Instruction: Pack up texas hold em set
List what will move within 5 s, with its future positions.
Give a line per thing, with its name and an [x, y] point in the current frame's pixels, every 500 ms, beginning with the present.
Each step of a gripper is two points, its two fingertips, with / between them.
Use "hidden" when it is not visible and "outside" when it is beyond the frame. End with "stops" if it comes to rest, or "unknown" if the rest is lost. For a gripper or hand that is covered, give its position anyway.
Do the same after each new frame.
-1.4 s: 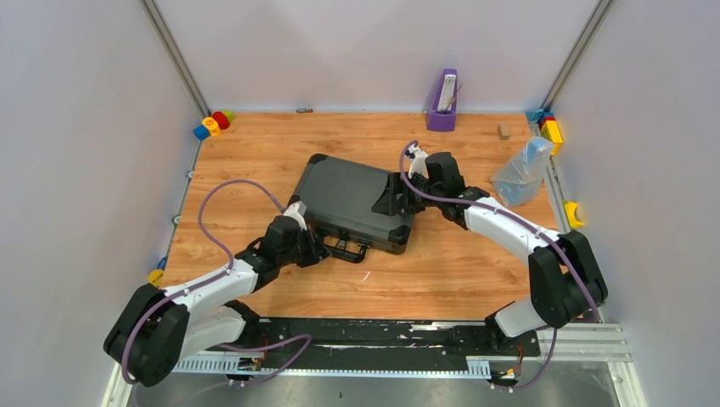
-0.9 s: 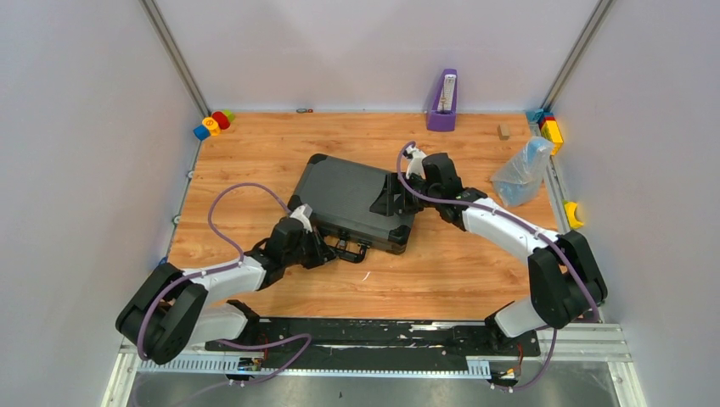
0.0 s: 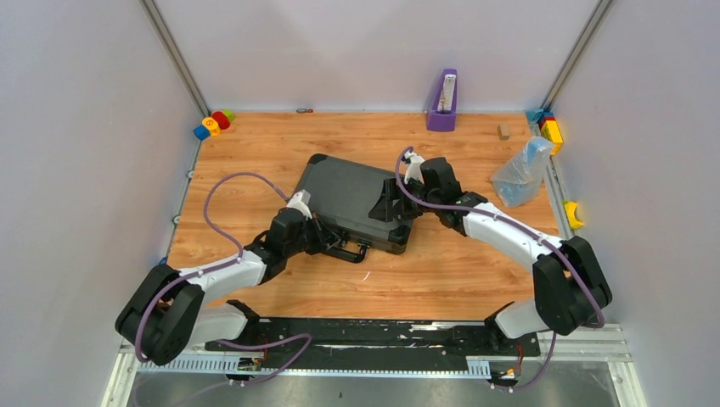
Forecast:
robot's left gripper: [339, 237]/[339, 237] [340, 235]/[340, 235] [341, 231]/[341, 231] [334, 242]/[334, 242] [340, 243]/[340, 243] [341, 241]/[341, 241] [343, 243]/[343, 243] [344, 240]/[344, 240] [348, 235]/[348, 235] [329, 225]/[329, 225] [276, 208]/[309, 214]
robot's right gripper: [369, 215]/[390, 211] [368, 217]/[389, 213] [366, 218]/[388, 212] [366, 218]/[388, 212] [366, 218]/[388, 212] [366, 218]/[388, 212] [366, 218]/[387, 212] [363, 216]/[385, 211] [361, 214]/[383, 208] [388, 223]/[414, 219] [429, 212]/[461, 207]

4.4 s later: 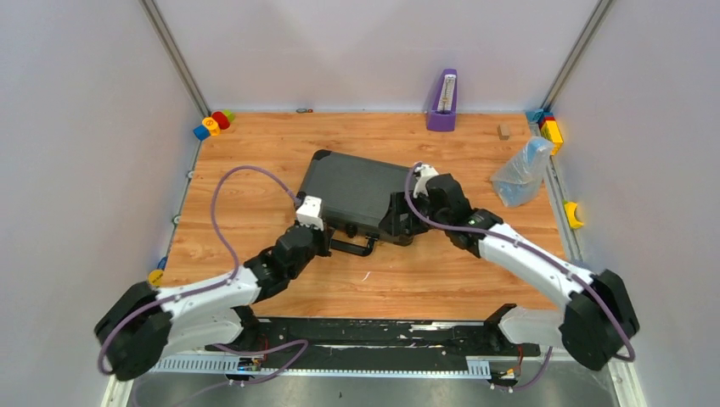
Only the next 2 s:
robot's left gripper: [334, 228]/[334, 228] [280, 210]/[312, 216] [238, 200]/[270, 200] [243, 198]/[273, 199] [242, 192]/[272, 192]
robot's right gripper: [380, 224]/[405, 219] [428, 214]/[459, 208] [489, 197]/[521, 208] [476, 199]/[508, 207] [478, 196]/[509, 204]

